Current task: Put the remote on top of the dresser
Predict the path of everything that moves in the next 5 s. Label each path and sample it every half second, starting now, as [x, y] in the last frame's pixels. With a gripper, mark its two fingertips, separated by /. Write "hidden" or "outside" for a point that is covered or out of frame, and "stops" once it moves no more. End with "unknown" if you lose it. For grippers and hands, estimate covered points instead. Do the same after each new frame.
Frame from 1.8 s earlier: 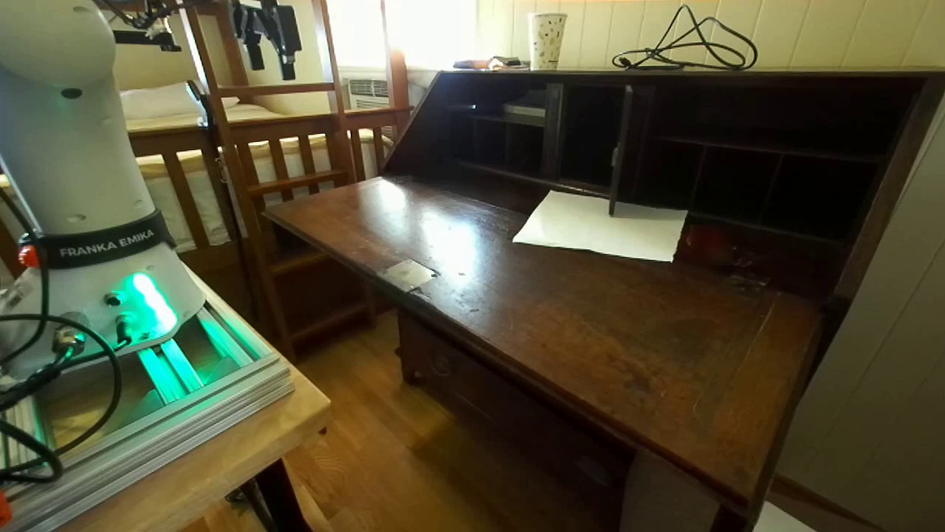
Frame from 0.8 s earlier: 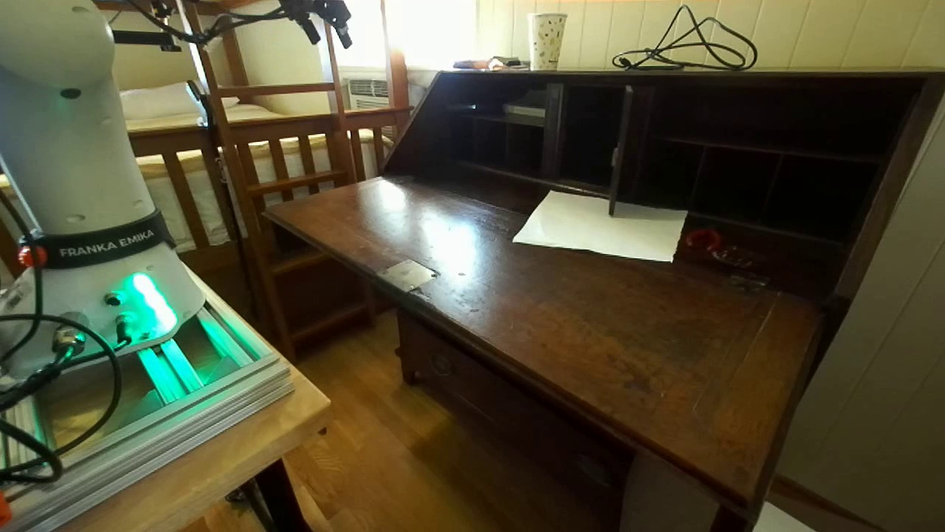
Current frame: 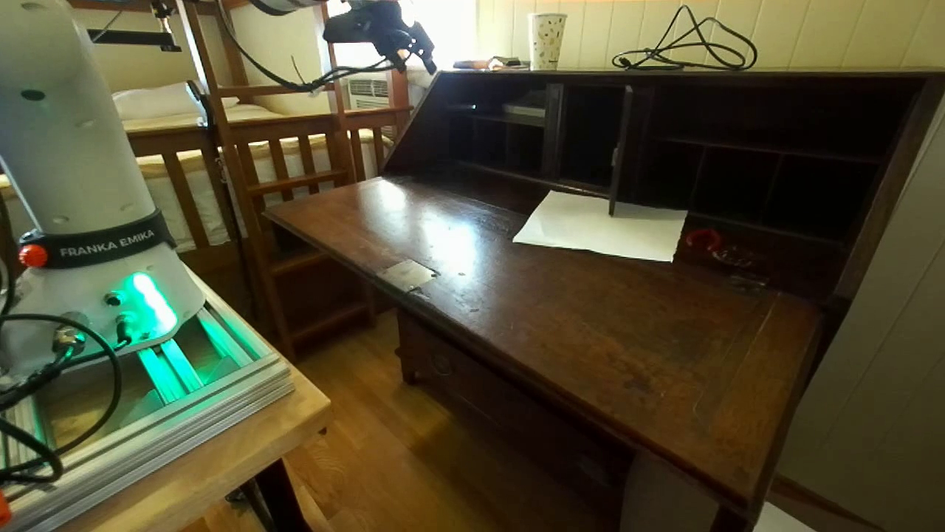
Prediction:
gripper: [434, 72]/[406, 71] [441, 73]/[413, 72] [453, 68]/[424, 70] [443, 37]/[413, 40] [429, 46]/[401, 48] [420, 80]/[396, 80] [422, 79]/[398, 78] [442, 90]/[420, 87] [467, 109]/[445, 107] [467, 108]/[445, 107] [460, 104]/[438, 103]

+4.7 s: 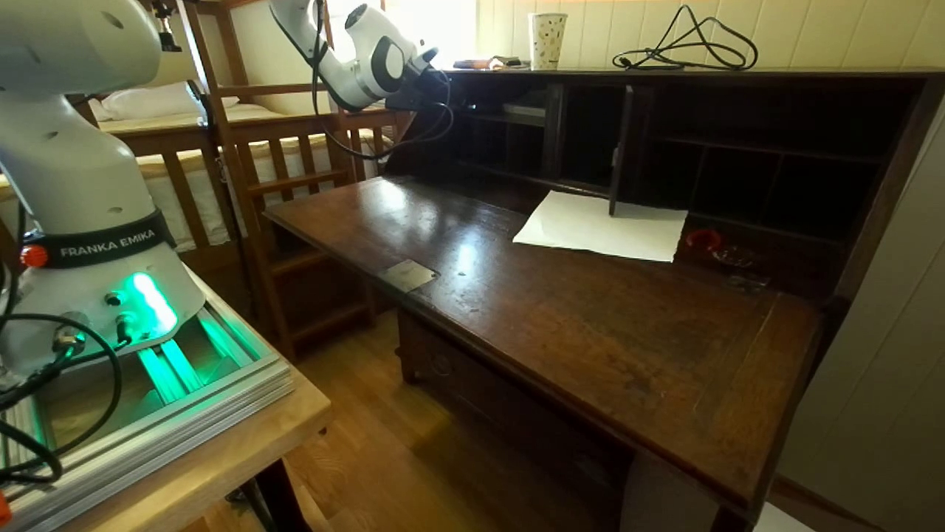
gripper: [465, 107]/[443, 106] [459, 103]/[437, 101] [465, 110]/[444, 108] [476, 109]/[456, 108] [495, 99]/[479, 101] [461, 102]/[444, 101] [450, 91]/[432, 88] [456, 106]/[440, 100] [464, 105]/[447, 98] [472, 107]/[456, 100] [478, 111]/[463, 104]

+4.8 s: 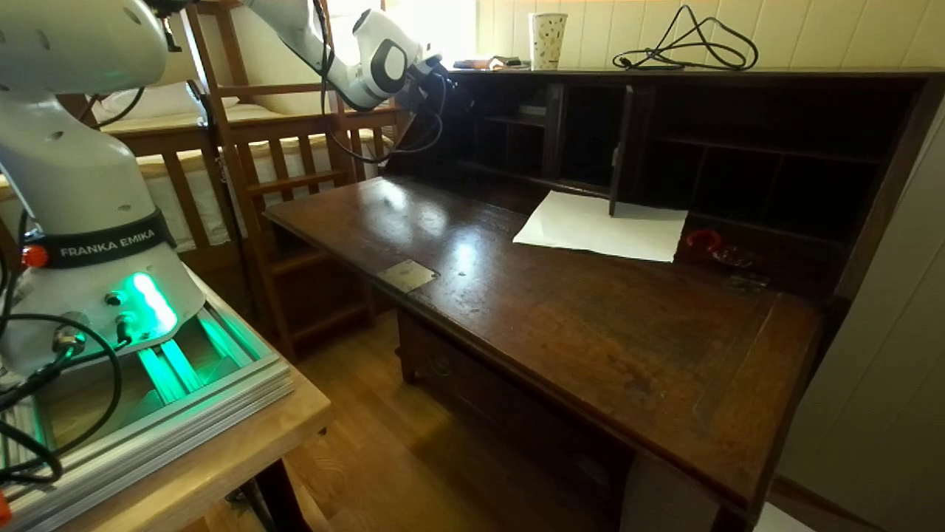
black remote control: [484, 109] [484, 109] [484, 109] [482, 110] [468, 106] [452, 86] [449, 59] [461, 44] [472, 30] [489, 31] [498, 42]
gripper: [476, 108]/[461, 101] [478, 115]/[465, 107] [481, 116]/[471, 111] [466, 117]/[457, 113] [453, 116]/[446, 113] [429, 97]/[421, 93] [432, 61]/[420, 58] [447, 13]/[432, 13] [458, 0]/outside [484, 39]/[470, 38] [490, 44]/[476, 44]

